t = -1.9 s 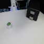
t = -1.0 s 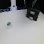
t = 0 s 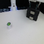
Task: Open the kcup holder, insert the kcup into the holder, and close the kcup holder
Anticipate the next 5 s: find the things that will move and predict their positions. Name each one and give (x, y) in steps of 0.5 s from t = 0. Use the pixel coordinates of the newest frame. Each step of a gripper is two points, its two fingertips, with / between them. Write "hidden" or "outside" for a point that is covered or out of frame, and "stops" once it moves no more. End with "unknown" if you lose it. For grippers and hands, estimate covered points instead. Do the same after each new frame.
robot gripper with teal finger pads: (30, 7)/(36, 9) (30, 10)/(36, 12) (30, 12)/(36, 14) (30, 13)/(35, 14) (30, 13)/(35, 14) (30, 13)/(35, 14) (30, 13)/(35, 14) (30, 13)/(35, 14) (30, 13)/(35, 14) (30, 13)/(35, 14) (30, 13)/(35, 15)

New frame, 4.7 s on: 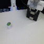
black k-cup holder drawer with silver handle: (33, 12) (33, 12) (33, 13) (33, 13) (33, 14) (32, 15) (32, 16) stops
robot gripper with teal finger pads: (30, 13)/(35, 14) (30, 14)/(35, 15) (30, 15)/(34, 16) (30, 15)/(34, 17) (29, 17)/(34, 19) (28, 19)/(33, 20) (28, 21)/(33, 23) (27, 21)/(33, 24) (25, 20)/(31, 25) (22, 19)/(27, 26) (20, 19)/(22, 26)

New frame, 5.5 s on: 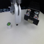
white k-cup with green lid: (9, 26) (9, 26) (9, 26) (9, 26) (9, 26) (9, 25) (10, 22) (11, 20) (15, 15) (20, 9) (25, 7)
robot gripper with teal finger pads: (17, 19)/(17, 25) (13, 19)/(13, 26) (10, 21)/(10, 28) (9, 22)/(8, 29) (9, 23)/(9, 30) (10, 23)/(9, 29) (11, 21)/(10, 26) (12, 18)/(11, 22) (15, 14)/(16, 16) (20, 9)/(21, 11) (24, 6)/(26, 8)

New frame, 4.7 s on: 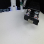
white k-cup with green lid: (22, 8) (26, 6) (29, 6) (29, 8) (30, 9) (30, 10) (30, 10) (30, 11) (31, 10) (32, 10) (33, 11)
robot gripper with teal finger pads: (21, 8)/(24, 9) (25, 6)/(28, 7) (27, 5)/(31, 7) (27, 7)/(32, 8) (28, 9)/(32, 10) (28, 10)/(33, 12) (28, 10)/(33, 12) (28, 11)/(33, 12) (29, 10)/(33, 12) (30, 9)/(34, 11) (31, 10)/(35, 12)

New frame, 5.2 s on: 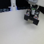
white k-cup with green lid: (33, 11) (33, 13) (32, 14) (32, 14) (32, 14) (32, 14) (32, 14) hidden hidden hidden hidden
black k-cup holder drawer with silver handle: (32, 17) (32, 17) (32, 17) (32, 17) (32, 17) (32, 17) (32, 17) (32, 17) (32, 16) (32, 15) (33, 14)
robot gripper with teal finger pads: (31, 11)/(35, 12) (31, 12)/(35, 14) (30, 13)/(35, 14) (30, 12)/(37, 14) (30, 11)/(37, 13) (28, 13)/(36, 15) (27, 18)/(35, 20) (27, 21)/(35, 24) (28, 23)/(35, 23) (30, 21)/(36, 21) (31, 19)/(37, 18)

